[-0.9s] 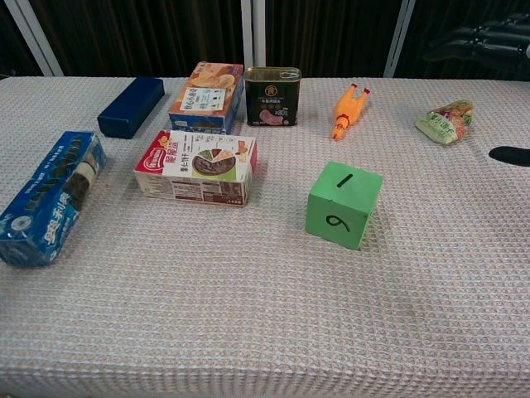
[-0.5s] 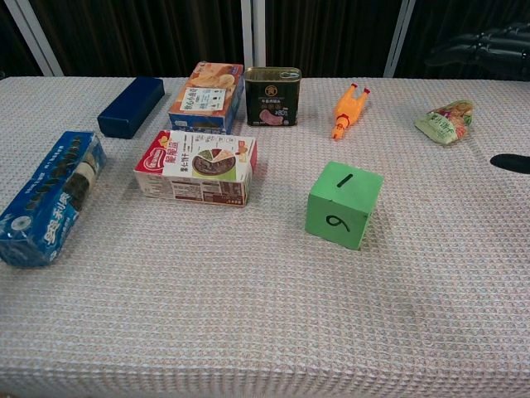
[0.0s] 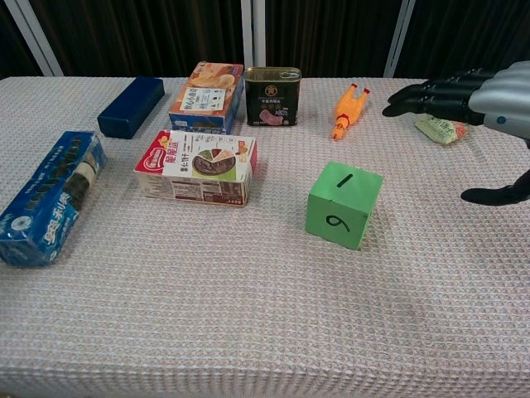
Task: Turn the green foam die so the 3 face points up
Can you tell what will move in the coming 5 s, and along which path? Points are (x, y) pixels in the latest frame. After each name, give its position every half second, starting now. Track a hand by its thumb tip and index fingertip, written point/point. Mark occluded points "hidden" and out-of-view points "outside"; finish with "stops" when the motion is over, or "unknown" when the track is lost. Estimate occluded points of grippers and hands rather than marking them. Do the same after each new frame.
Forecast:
green foam die: (344, 205) (344, 205) (344, 205) (338, 190) (361, 148) (382, 185) (391, 193) stops
five-fingered robot hand: (461, 196)/(383, 113) (392, 206)/(306, 153) (373, 222)/(287, 174) (360, 205)/(282, 144) (382, 167)/(352, 80) (398, 199)/(383, 131) (407, 223)/(385, 138) (429, 199)/(388, 104) (436, 196)/(379, 105) (397, 217)/(341, 135) (388, 207)/(341, 129)

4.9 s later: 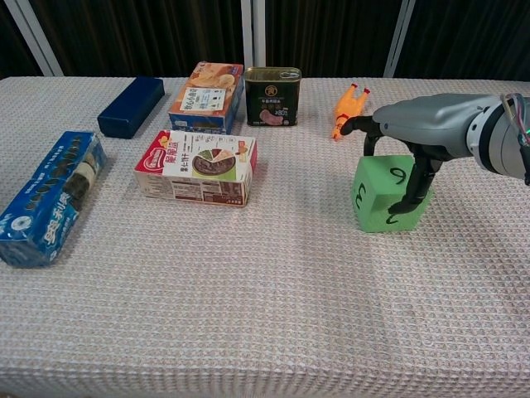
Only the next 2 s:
green foam die: (391, 193) (388, 182) (331, 127) (359, 183) (369, 201)
five-fingered robot hand: (388, 211)/(341, 133) (384, 194)/(339, 114) (340, 130)/(344, 36) (377, 187)/(370, 105) (389, 207)/(376, 124)

